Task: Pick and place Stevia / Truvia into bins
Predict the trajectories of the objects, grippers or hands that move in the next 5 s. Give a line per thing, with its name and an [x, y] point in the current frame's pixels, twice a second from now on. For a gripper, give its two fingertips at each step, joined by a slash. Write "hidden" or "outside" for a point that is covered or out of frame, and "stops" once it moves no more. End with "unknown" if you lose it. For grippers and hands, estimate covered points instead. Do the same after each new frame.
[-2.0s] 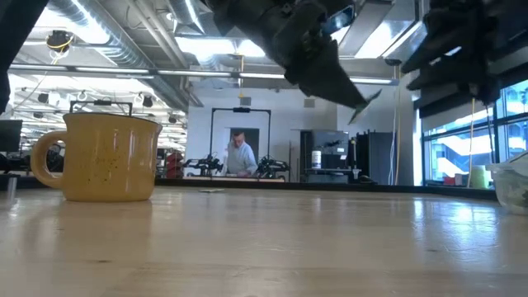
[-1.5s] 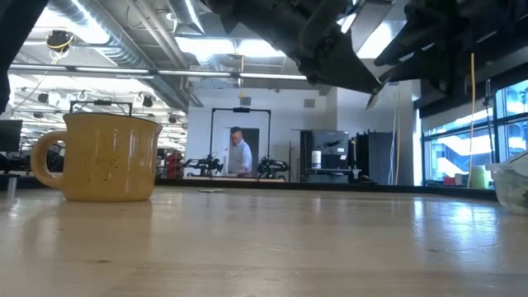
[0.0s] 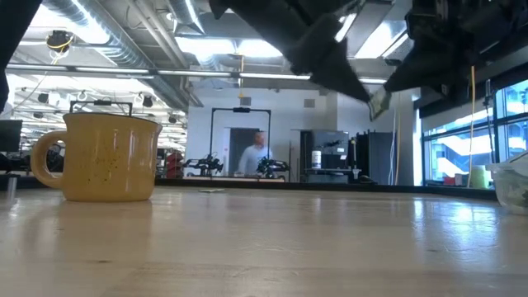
pale green sweetener packet: [380, 103] [457, 109] [497, 135] [522, 159] hidden hidden hidden hidden hidden hidden hidden
robot's left gripper: [366, 98]/[368, 99] [264, 132]/[264, 134] [246, 143]/[247, 144] [234, 147]/[236, 147] [218, 168]/[221, 170] [210, 191]/[212, 193] [211, 194]/[211, 194] [241, 164]/[241, 164] [335, 1]/outside outside outside
robot's right gripper: [385, 86]/[385, 87] [452, 87]/[452, 87] outside outside [526, 141]/outside [526, 140]/outside [526, 140]/outside [499, 96]/[501, 107] outside outside outside

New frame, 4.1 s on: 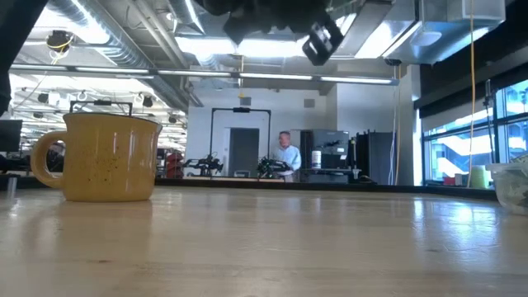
green sweetener packet: hidden hidden hidden hidden [457, 60] [517, 120] hidden hidden hidden hidden hidden
robot's left gripper: outside outside outside outside [236, 33]/[226, 17] [210, 59]/[205, 51] [189, 71]/[184, 63] [192, 53]/[187, 46] [185, 53]/[183, 47] [178, 37]/[176, 32] [168, 17]/[165, 13]
robot's right gripper: outside outside outside outside [473, 47]/[473, 47] outside outside outside [503, 134]/[504, 144] [436, 92]/[433, 102] [421, 69]/[419, 78]

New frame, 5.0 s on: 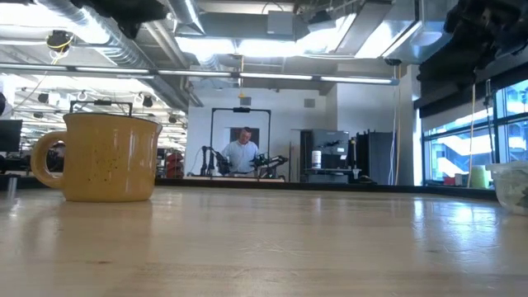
robot's left gripper: [168, 17]/[165, 13] [138, 4]/outside [135, 41]/[134, 38] [145, 64]/[143, 61] [148, 79]/[146, 76] stops
robot's right gripper: [421, 69]/[419, 78] [446, 31]/[441, 42] [440, 34]/[436, 44] [414, 57]/[411, 66] [405, 80]/[402, 87] [405, 84]/[402, 91] stops

